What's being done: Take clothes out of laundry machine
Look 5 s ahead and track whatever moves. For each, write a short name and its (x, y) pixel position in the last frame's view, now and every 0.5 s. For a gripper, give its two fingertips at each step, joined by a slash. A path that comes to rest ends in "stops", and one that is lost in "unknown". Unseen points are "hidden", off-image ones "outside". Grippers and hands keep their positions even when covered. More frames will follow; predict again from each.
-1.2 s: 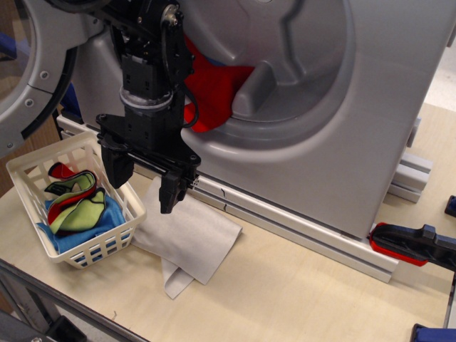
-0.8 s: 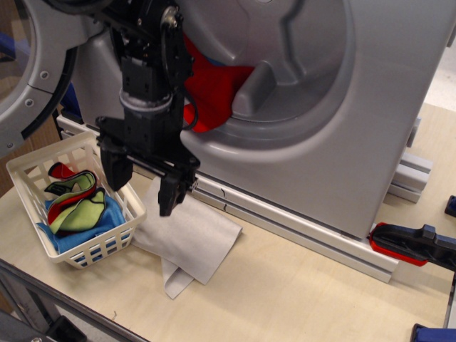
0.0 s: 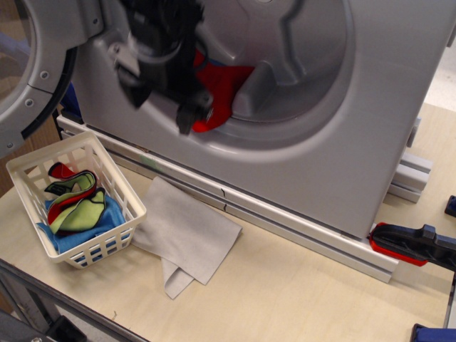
red cloth: (200, 85) (200, 85) (199, 85) (199, 85) (199, 84) (179, 93) (133, 119) (95, 174) (79, 212) (65, 212) (64, 211)
dark blue cloth: (178, 69) (178, 69) (178, 69) (179, 71) (180, 73) (162, 88) (116, 120) (79, 182) (65, 225) (57, 227) (56, 227)
black robot gripper: (136, 108)/(184, 134) (147, 70)/(190, 99) (157, 61)/(197, 91) (171, 63)/(205, 93) (185, 72)/(213, 100) (175, 85)/(187, 98) (132, 111)/(143, 117) (91, 167)/(105, 171) (72, 208)/(87, 211) (55, 211)/(76, 211) (47, 185)/(88, 184)

